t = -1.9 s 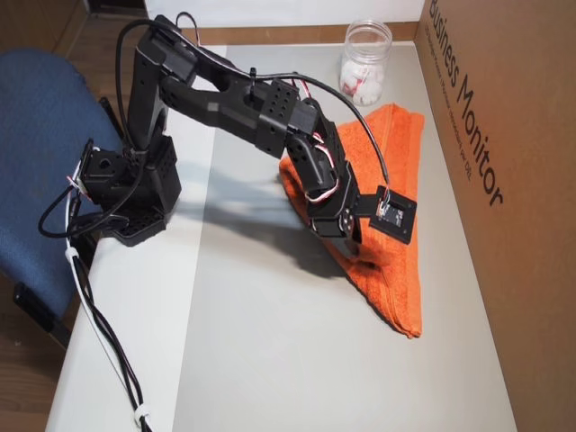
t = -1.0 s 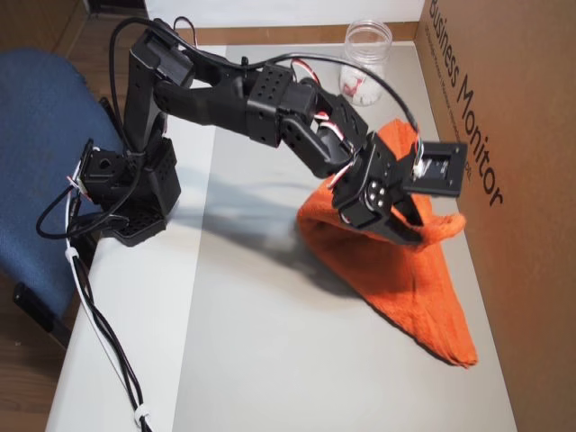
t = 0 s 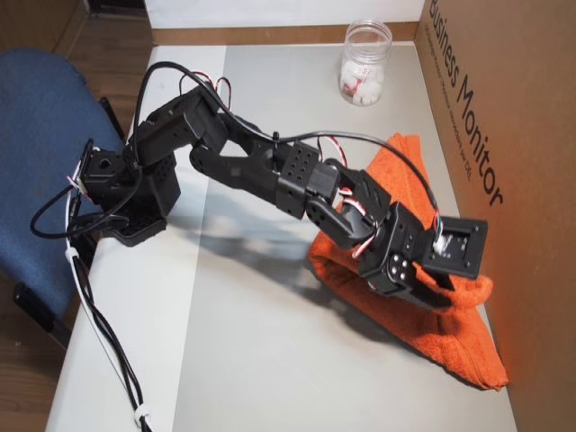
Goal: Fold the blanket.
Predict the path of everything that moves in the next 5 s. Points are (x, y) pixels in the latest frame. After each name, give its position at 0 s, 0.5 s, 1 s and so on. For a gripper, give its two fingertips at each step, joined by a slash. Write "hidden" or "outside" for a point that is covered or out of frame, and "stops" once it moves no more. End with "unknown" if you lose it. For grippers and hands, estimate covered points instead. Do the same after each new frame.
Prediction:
orange towel: (408, 273) (406, 271) (406, 271) (406, 271) (406, 271) (405, 271) (404, 270) (393, 263) (370, 252) (347, 244) (336, 241)
black gripper: (451, 304)/(453, 291) (450, 330)/(452, 318) (446, 369)/(449, 333) (428, 337)/(432, 310) (407, 287)/(411, 277) (385, 281)/(390, 276) (374, 281)/(379, 276) (351, 267)/(356, 263) (325, 254)/(330, 249) (300, 245)/(305, 240) (288, 241)/(293, 236)

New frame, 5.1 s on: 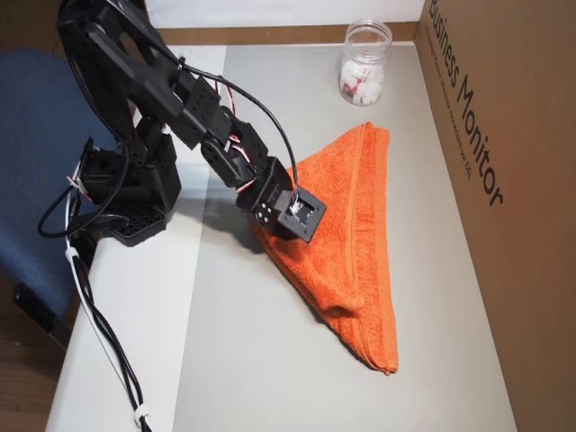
black gripper: (286, 240)/(292, 236) (286, 203)/(290, 198) (285, 166)/(289, 160) (284, 129)/(287, 122) (262, 151)/(265, 144) (240, 172)/(243, 166) (227, 186)/(230, 179) (227, 186)/(230, 180) (230, 186)/(234, 180) (244, 189)/(248, 184) (240, 198)/(244, 192)

